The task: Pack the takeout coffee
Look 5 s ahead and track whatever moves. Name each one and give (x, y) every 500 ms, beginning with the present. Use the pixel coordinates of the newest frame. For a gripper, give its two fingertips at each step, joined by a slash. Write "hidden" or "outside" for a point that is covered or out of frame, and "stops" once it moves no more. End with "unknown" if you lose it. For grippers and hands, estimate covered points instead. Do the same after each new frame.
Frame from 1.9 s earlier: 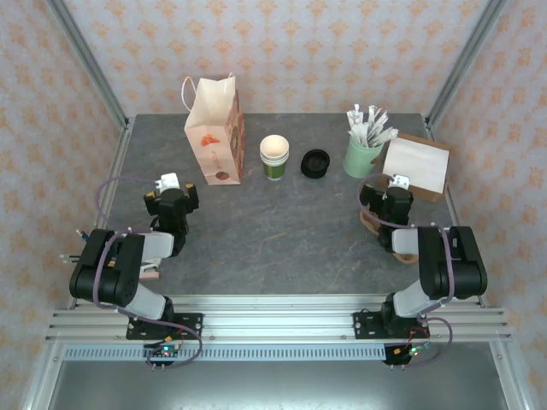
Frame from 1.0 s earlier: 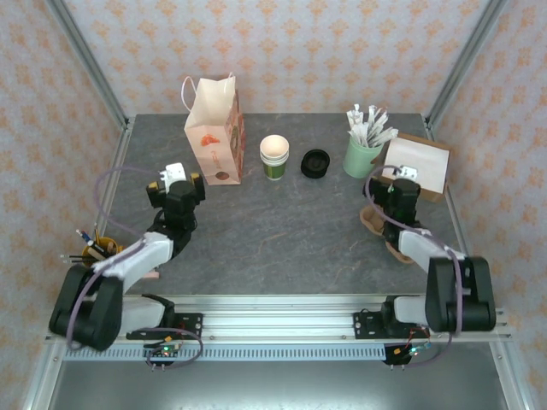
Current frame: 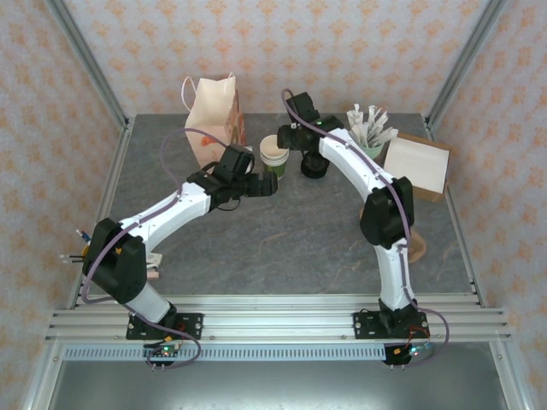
green paper cup: (274, 154) (274, 154) (273, 154) (273, 155) (275, 153) (276, 152) (276, 142) (283, 151) (284, 189) (279, 194) (280, 192)
robot's left gripper: (243, 183)/(272, 182) (242, 185)/(270, 186) (243, 184)/(272, 185) (244, 184)/(272, 186) (244, 183)/(273, 186) (244, 181)/(272, 184) (245, 175)/(272, 181) (223, 168)/(253, 169) (203, 178)/(234, 171) (214, 183)/(244, 177) (221, 185)/(249, 178)
robot's right gripper: (283, 140)/(298, 141) (284, 145)/(292, 145) (286, 144)/(288, 144) (286, 146)/(288, 146) (288, 142)/(288, 142) (289, 137)/(289, 137) (289, 138)/(289, 138) (305, 125)/(305, 125) (300, 194)/(300, 194) (292, 186)/(299, 187) (312, 159)/(330, 167)

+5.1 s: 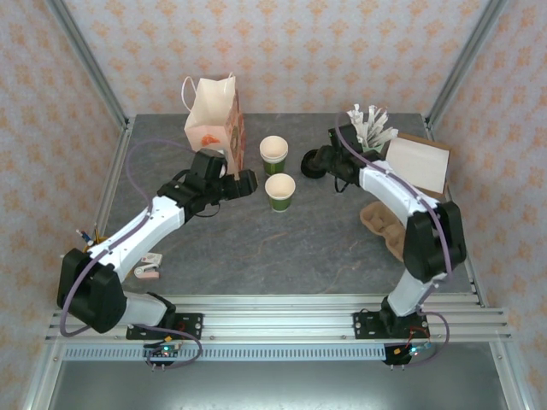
black cup lid: (315, 161) (315, 161) (315, 161) (312, 161) (313, 159) (312, 158) (307, 156) (302, 154) (295, 155) (291, 144) (285, 126)
robot's left gripper: (223, 188)/(252, 181) (227, 188)/(255, 180) (227, 188)/(254, 180) (227, 189)/(255, 181) (227, 189)/(255, 181) (254, 167)/(282, 163) (277, 161)/(299, 159) (291, 163)/(296, 162) (284, 158)/(286, 159) (280, 146)/(282, 147) (278, 128)/(280, 129)
robot's right gripper: (321, 159)/(339, 168) (319, 163)/(331, 170) (320, 161)/(328, 166) (322, 164)/(326, 166) (326, 163)/(327, 164) (324, 162)/(324, 162) (316, 157)/(316, 157) (311, 159)/(311, 159) (314, 134)/(326, 152) (305, 120)/(297, 146) (301, 116)/(291, 141)

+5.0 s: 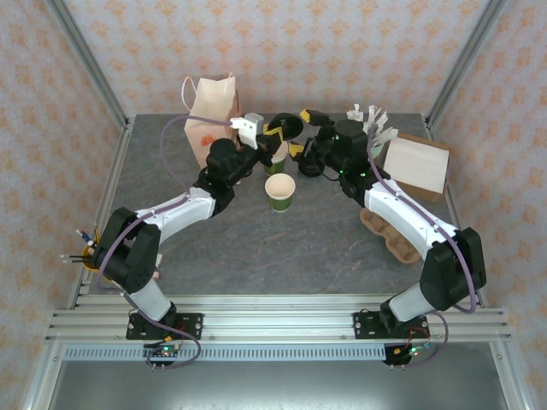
black cup lid: (285, 126) (286, 126) (287, 125) (287, 124) (293, 123) (299, 115) (295, 112) (290, 111) (287, 112) (285, 113) (281, 143)
robot's left gripper: (278, 128)/(280, 129) (278, 125)/(280, 126) (278, 126)/(280, 127) (278, 123)/(280, 124) (275, 127)/(289, 138) (252, 148)/(272, 142) (263, 125)/(268, 104) (277, 136)/(282, 122) (280, 130)/(281, 123) (279, 127)/(279, 126) (254, 160)/(254, 160)
robot's right gripper: (301, 116)/(291, 141) (300, 114)/(290, 138) (303, 110)/(292, 134) (298, 115)/(294, 122) (300, 117)/(298, 119) (306, 111)/(305, 111) (289, 124)/(290, 123) (285, 129)/(285, 127) (282, 130)/(282, 128) (279, 131)/(280, 130) (288, 130)/(318, 116)

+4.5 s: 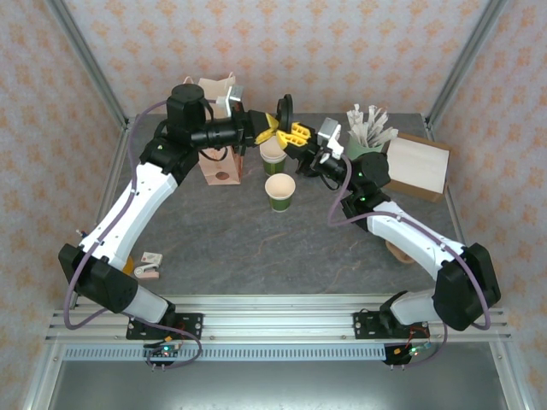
black cup lid: (285, 113) (281, 143) (278, 173) (280, 181) (280, 183) stops
robot's left gripper: (279, 127)/(279, 126) (254, 161)/(254, 161) (262, 174)/(262, 174) (269, 179)/(269, 179) (270, 179)/(270, 179) (270, 180)/(270, 180) (269, 178)/(269, 178) (269, 184)/(269, 184) stops
robot's right gripper: (279, 132)/(280, 130) (289, 128)/(320, 115) (312, 165)/(332, 175) (301, 181)/(316, 190) (296, 182)/(307, 191) (294, 185)/(303, 192) (293, 185)/(302, 192) (293, 187)/(301, 192) (294, 190)/(295, 191) (294, 191)/(296, 193) (294, 188)/(301, 194)

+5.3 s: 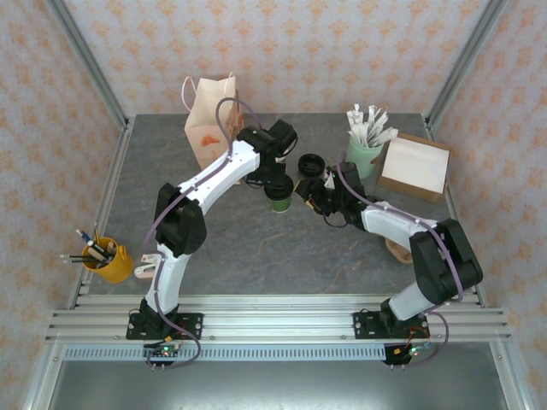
green paper cup: (279, 194) (279, 194) (279, 193) (280, 192) (278, 196) (277, 201) (277, 202) stops
black cup lid: (279, 187) (279, 187) (279, 186) (280, 186) (278, 190) (277, 195) (277, 196) stops
robot's right gripper: (296, 190)/(304, 198) (282, 195)/(290, 203) (283, 198)/(290, 206) (284, 199)/(291, 207) (300, 171)/(311, 182) (294, 190)/(303, 197) (290, 188)/(299, 195) (290, 192)/(293, 195) (291, 197)/(293, 199) (289, 198)/(292, 199) (294, 193)/(301, 198)

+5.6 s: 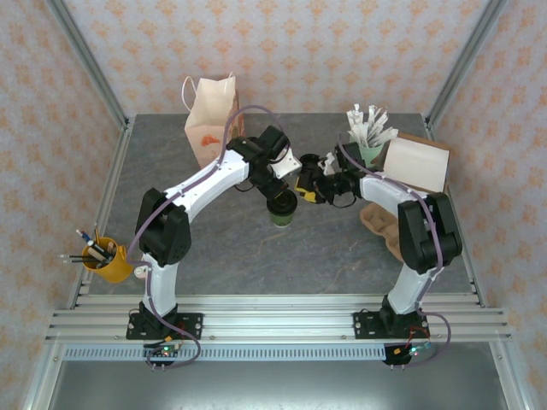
green paper cup: (282, 208) (282, 208) (282, 209) (283, 210) (282, 210) (279, 214) (282, 210) (297, 206) stops
black cup lid: (282, 202) (282, 202) (282, 203) (283, 204) (282, 204) (278, 207) (282, 204) (297, 200) stops
robot's left gripper: (277, 192)/(277, 192) (277, 192)/(277, 192) (277, 193)/(277, 193) (276, 195)/(276, 195) (275, 195)/(276, 195) (265, 199)/(265, 199) (267, 200)/(267, 200) (292, 192)/(292, 192) (288, 188)/(298, 190) (243, 170)/(277, 172) (203, 180)/(237, 175)
robot's right gripper: (295, 188)/(300, 194) (292, 190)/(297, 196) (291, 195)/(294, 198) (291, 198)/(293, 199) (295, 194)/(303, 199) (296, 198)/(305, 207) (289, 195)/(306, 209) (318, 192)/(340, 206) (319, 200)/(343, 210) (300, 203)/(327, 205) (288, 199)/(316, 198)

